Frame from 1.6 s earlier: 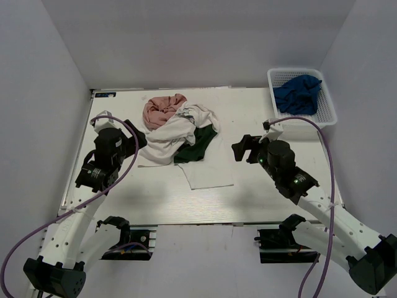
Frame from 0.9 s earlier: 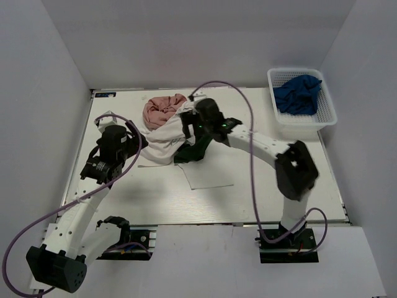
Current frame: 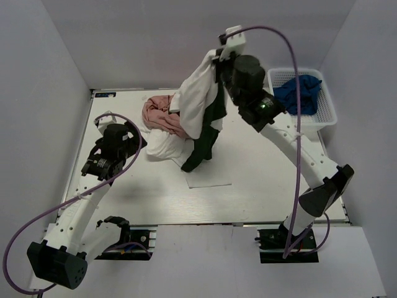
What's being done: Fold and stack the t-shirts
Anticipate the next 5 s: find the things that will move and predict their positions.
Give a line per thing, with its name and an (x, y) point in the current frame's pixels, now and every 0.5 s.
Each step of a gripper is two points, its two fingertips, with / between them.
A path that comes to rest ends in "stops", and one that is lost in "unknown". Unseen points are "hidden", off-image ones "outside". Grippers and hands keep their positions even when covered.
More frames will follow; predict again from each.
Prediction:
white and dark green t-shirt: (202, 108) (265, 86) (306, 81) (300, 104) stops
pink t-shirt: (172, 115) (172, 115) (172, 115) (172, 115) (172, 115) (177, 107) (231, 80) (302, 52) (305, 75) (308, 98) (308, 99)
robot's left gripper: (122, 149)/(141, 138) (121, 147)/(140, 134) (121, 145)/(141, 133) (124, 144)/(144, 133) (122, 146)/(142, 135) (124, 148)/(143, 137) (125, 149)/(144, 138) (128, 151)/(148, 141) (132, 157)/(152, 149) (142, 157)/(159, 152) (156, 147)/(156, 147)
robot's right gripper: (217, 58)/(217, 58) (305, 10)/(305, 10) (337, 20)/(337, 20) (259, 76)/(280, 73) (182, 122)/(194, 110) (186, 113)/(186, 113) (243, 35)/(243, 35) (327, 37)/(328, 37) (331, 99)/(332, 99) (262, 81)/(285, 79) (224, 164)/(242, 159)

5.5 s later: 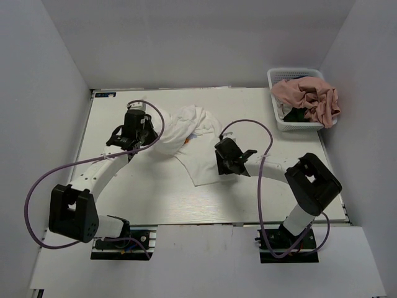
white t-shirt with colorful print: (194, 142) (185, 124) (181, 133) (186, 168) (188, 171) (188, 171) (189, 171) (192, 169) (200, 147) (206, 123) (202, 140)
robot's left gripper: (156, 135)/(156, 135) (142, 101)/(142, 101) (59, 72)/(59, 72) (126, 129)/(145, 121) (130, 175)/(149, 164) (141, 207)/(154, 197) (150, 185)/(150, 185) (143, 159)/(143, 159) (125, 114)/(125, 114) (71, 86)/(71, 86) (33, 78)/(33, 78)
robot's right gripper: (222, 169)/(231, 167) (238, 125)/(238, 125) (330, 81)/(330, 81) (259, 125)/(271, 125) (249, 136)/(269, 138) (258, 135)/(277, 140) (255, 143)/(273, 148) (252, 138)/(252, 138) (267, 95)/(267, 95) (331, 65)/(331, 65) (378, 29)/(378, 29)

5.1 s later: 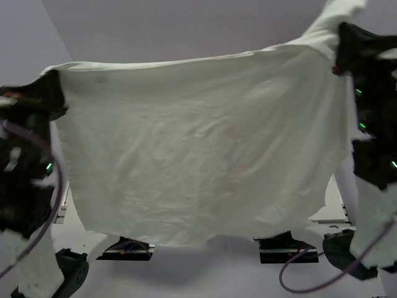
white t-shirt with colorful print: (202, 144) (198, 168) (196, 179) (196, 170) (197, 154) (197, 153) (197, 153) (197, 153) (197, 153) (197, 151) (195, 147)
robot's left gripper: (56, 67)/(56, 67) (117, 122)/(132, 112) (119, 128)/(136, 117) (129, 138)/(146, 130) (125, 115)/(140, 106) (113, 136)/(129, 124) (117, 207)/(130, 190) (119, 197)/(129, 180) (120, 193)/(122, 188) (121, 186)/(121, 186) (121, 184)/(121, 184)
robot's right gripper: (344, 20)/(344, 20) (243, 94)/(256, 93) (233, 118)/(251, 118) (232, 133)/(249, 134) (227, 107)/(243, 108) (228, 113)/(246, 111) (232, 158)/(252, 157) (228, 191)/(247, 183) (226, 216)/(241, 203) (227, 228)/(232, 222) (228, 191)/(228, 191)

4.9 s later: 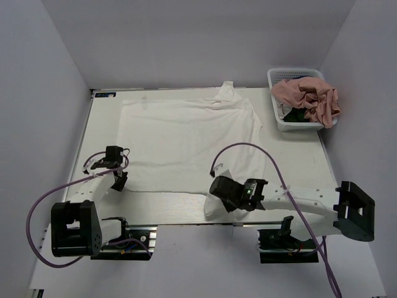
white t-shirt with colorful print: (196, 150) (193, 140) (191, 134) (189, 132) (191, 139) (194, 154) (192, 160) (192, 160) (192, 160) (192, 160) (192, 166)
robot's left gripper: (121, 186)/(121, 186) (122, 165)/(122, 165) (120, 145)/(122, 142) (117, 148)/(127, 132) (121, 159)/(133, 144) (120, 191)/(133, 174) (111, 135)/(124, 120) (116, 128)/(127, 118) (123, 122)/(123, 122) (123, 129)/(123, 129) (114, 129)/(114, 129)
robot's right gripper: (228, 202)/(228, 202) (234, 155)/(234, 155) (234, 126)/(234, 126) (222, 136)/(240, 131) (220, 154)/(237, 152) (231, 181)/(249, 180) (226, 106)/(245, 109) (231, 98)/(248, 100) (230, 101)/(236, 102) (238, 100)/(238, 100) (252, 120)/(252, 120)

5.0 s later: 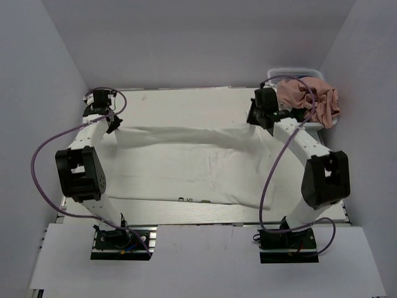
white t-shirt with colorful print: (192, 165) (194, 173) (194, 174) (192, 168) (190, 160) (188, 156) (189, 156) (196, 150) (203, 144) stops
robot's left gripper: (115, 128)/(115, 128) (114, 147)/(114, 147) (102, 162)/(117, 146) (121, 166)/(136, 152) (134, 179)/(152, 168) (155, 200)/(175, 195) (160, 201)/(181, 203) (179, 200)/(199, 203) (201, 187)/(222, 192) (160, 199)/(182, 198) (168, 197)/(183, 196)
robot's right gripper: (251, 117)/(251, 117) (257, 154)/(257, 154) (251, 175)/(270, 181) (237, 168)/(255, 172) (216, 119)/(231, 124) (204, 102)/(219, 103) (210, 135)/(227, 136) (207, 117)/(223, 119) (217, 106)/(233, 107) (224, 157)/(242, 159) (217, 199)/(234, 199)

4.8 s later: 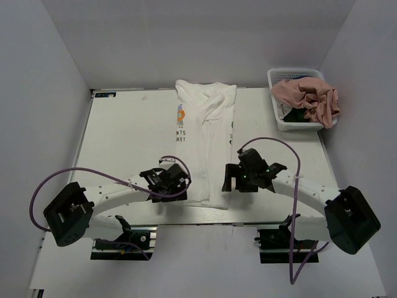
white t-shirt with colorful print: (204, 144) (204, 144) (205, 143) (205, 130) (205, 122) (205, 120) (205, 120) (205, 120) (205, 120) (205, 120) (206, 124)
robot's left gripper: (163, 198)/(183, 197) (178, 195)/(179, 195) (181, 196)/(181, 196) (184, 157)/(184, 157) (185, 122)/(185, 122) (166, 118)/(184, 112) (147, 159)/(166, 152) (147, 165)/(166, 158) (153, 157)/(171, 150) (172, 155)/(182, 151) (182, 154)/(182, 154)
robot's right gripper: (223, 189)/(240, 190) (218, 203)/(224, 203) (224, 199)/(224, 199) (225, 155)/(225, 155) (225, 127)/(225, 127) (213, 118)/(230, 120) (192, 138)/(208, 136) (191, 113)/(207, 113) (210, 103)/(227, 103) (221, 144)/(238, 147) (226, 153)/(226, 153)

